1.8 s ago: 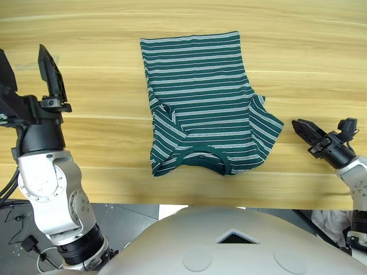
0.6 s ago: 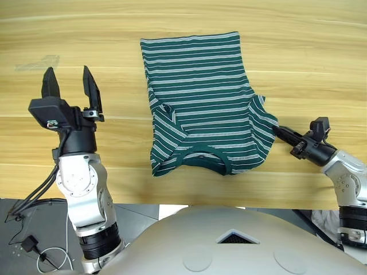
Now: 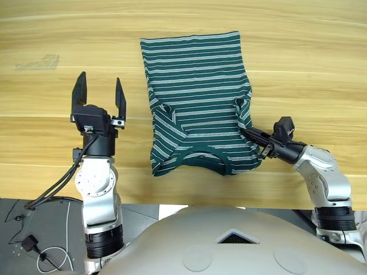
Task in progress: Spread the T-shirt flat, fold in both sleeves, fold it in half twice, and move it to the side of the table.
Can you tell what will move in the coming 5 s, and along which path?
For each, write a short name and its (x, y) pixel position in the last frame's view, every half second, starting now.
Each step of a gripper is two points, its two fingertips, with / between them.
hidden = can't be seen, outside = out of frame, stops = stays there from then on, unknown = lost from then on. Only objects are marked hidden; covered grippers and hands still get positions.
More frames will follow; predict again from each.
green striped T-shirt: (201, 104) (201, 104) (201, 104) (201, 104) (201, 104) (201, 104) (197, 104) (192, 103) (187, 121) (189, 119) (190, 117)
left gripper: (84, 71)/(118, 77) (101, 77)/(132, 85) (119, 109)/(137, 119) (138, 140)/(142, 154) (153, 150)/(152, 165) (161, 151)/(160, 164) (152, 152)/(151, 161) (135, 150)/(134, 154) (142, 179)/(141, 184) (140, 152)/(139, 158) (138, 126)/(138, 132)
right gripper: (240, 130)/(243, 128) (233, 139)/(236, 133) (251, 142)/(251, 133) (268, 145)/(266, 132) (267, 152)/(264, 139) (255, 157)/(251, 144) (251, 157)/(249, 148) (252, 156)/(251, 152) (257, 159)/(256, 152) (257, 144)/(256, 137) (257, 129)/(256, 122)

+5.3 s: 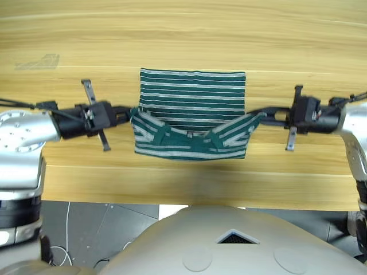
green striped T-shirt: (192, 116) (191, 107) (190, 99) (191, 95) (198, 111) (205, 128) (206, 131) stops
left gripper: (136, 110)/(136, 116) (116, 76)/(126, 83) (96, 43)/(115, 50) (81, 15)/(108, 23) (87, 8)/(117, 19) (92, 1)/(126, 15) (107, 28)/(135, 46) (124, 62)/(144, 87) (150, 134)/(154, 150) (178, 166)/(176, 179) (184, 168)/(181, 182)
right gripper: (256, 120)/(256, 113) (248, 100)/(249, 92) (239, 80)/(242, 71) (231, 73)/(235, 63) (228, 113)/(229, 105) (224, 153)/(222, 148) (229, 145)/(230, 136) (237, 125)/(241, 110) (257, 163)/(257, 155) (249, 177)/(248, 171) (244, 174)/(241, 166)

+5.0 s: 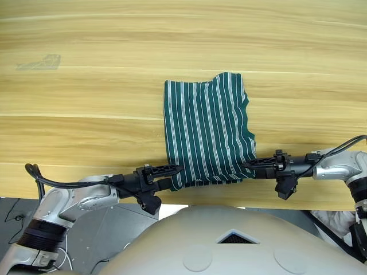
green striped T-shirt: (209, 131) (209, 131) (209, 131) (207, 127) (202, 143) (201, 153) (200, 137) (199, 127) (202, 126) (215, 120) (233, 111)
left gripper: (184, 168)/(181, 182) (182, 174)/(180, 180) (181, 172)/(179, 177) (177, 168)/(175, 172) (158, 176)/(157, 183) (159, 169)/(158, 177) (158, 112)/(161, 119) (129, 79)/(141, 88) (21, 13)/(48, 11) (32, 17)/(58, 14) (57, 21)/(82, 19)
right gripper: (244, 174)/(241, 166) (237, 177)/(233, 163) (235, 177)/(232, 172) (232, 172)/(231, 168) (242, 176)/(241, 169) (242, 167)/(242, 159) (234, 107)/(235, 99) (235, 76)/(240, 67) (190, 105)/(192, 94) (209, 96)/(211, 86) (232, 78)/(237, 71)

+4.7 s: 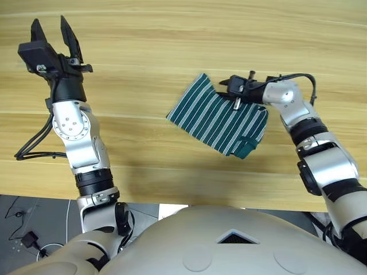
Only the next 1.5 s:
green striped T-shirt: (220, 117) (241, 107) (262, 96) (279, 88)
left gripper: (36, 18)/(62, 15) (71, 22)/(96, 22) (106, 26)/(130, 29) (134, 29)/(157, 34)
right gripper: (216, 92)/(218, 83) (243, 69)/(249, 63) (269, 45)/(279, 43) (290, 26)/(303, 27)

